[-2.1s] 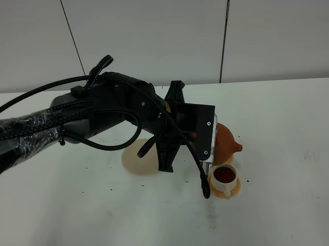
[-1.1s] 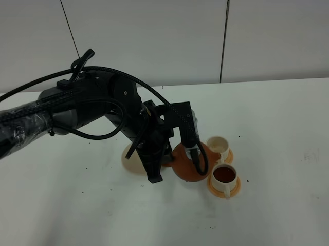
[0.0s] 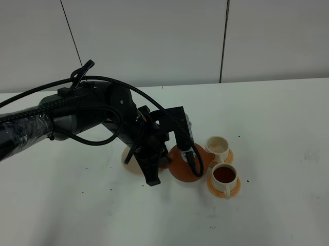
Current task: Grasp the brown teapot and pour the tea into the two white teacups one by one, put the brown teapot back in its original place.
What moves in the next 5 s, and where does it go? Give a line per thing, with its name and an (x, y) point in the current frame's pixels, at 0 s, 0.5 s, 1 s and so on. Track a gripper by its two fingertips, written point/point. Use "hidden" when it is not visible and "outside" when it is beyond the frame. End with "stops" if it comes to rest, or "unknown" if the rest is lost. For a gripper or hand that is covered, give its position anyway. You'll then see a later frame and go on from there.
brown teapot: (188, 162) (178, 141) (171, 124) (176, 128) (181, 125) (186, 124) (188, 124) (187, 123) (188, 123) (190, 122) (194, 123)
black robot gripper: (166, 165)/(163, 159) (156, 146)/(154, 140) (149, 128)/(147, 122) (154, 130)/(153, 124) (158, 125)/(159, 119) (164, 122)/(165, 116) (166, 121)/(168, 115) (166, 119)/(168, 112) (167, 117)/(170, 111) (170, 115)/(173, 109) (174, 114)/(177, 108)

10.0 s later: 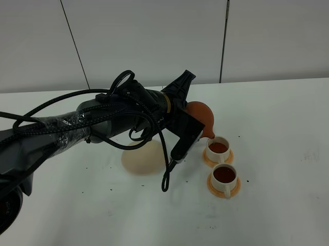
brown teapot: (195, 120) (197, 118) (198, 117) (199, 115) (200, 113) (202, 112) (202, 112) (202, 112) (202, 112) (202, 112) (201, 115)
black robot gripper: (177, 109)/(181, 104) (178, 107)/(182, 102) (180, 106)/(184, 100) (181, 104)/(185, 98) (182, 102)/(186, 97) (184, 101)/(188, 96) (184, 100)/(188, 95) (184, 100)/(188, 95) (184, 100)/(188, 95) (184, 100)/(189, 95) (182, 104)/(187, 99)

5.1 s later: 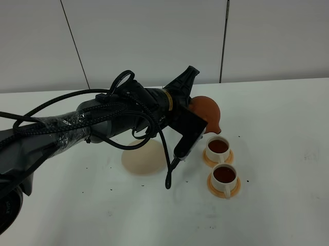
brown teapot: (201, 115) (201, 119) (193, 118) (187, 125) (186, 132) (186, 134) (174, 134) (155, 136) (141, 138) (141, 140) (141, 143)
black robot gripper: (182, 105)/(186, 99) (180, 112)/(184, 106) (172, 117)/(172, 111) (168, 128)/(166, 123) (167, 137)/(165, 132) (168, 140)/(165, 134) (159, 144)/(155, 139) (144, 150)/(139, 147) (133, 156)/(127, 154) (134, 158)/(128, 156) (135, 160)/(129, 158)

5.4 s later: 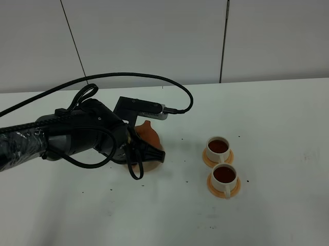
black robot gripper: (136, 162)/(130, 160) (139, 166)/(133, 165) (139, 167)/(133, 165) (143, 169)/(126, 165) (119, 175)/(98, 170) (64, 210)/(40, 205) outside outside outside outside outside

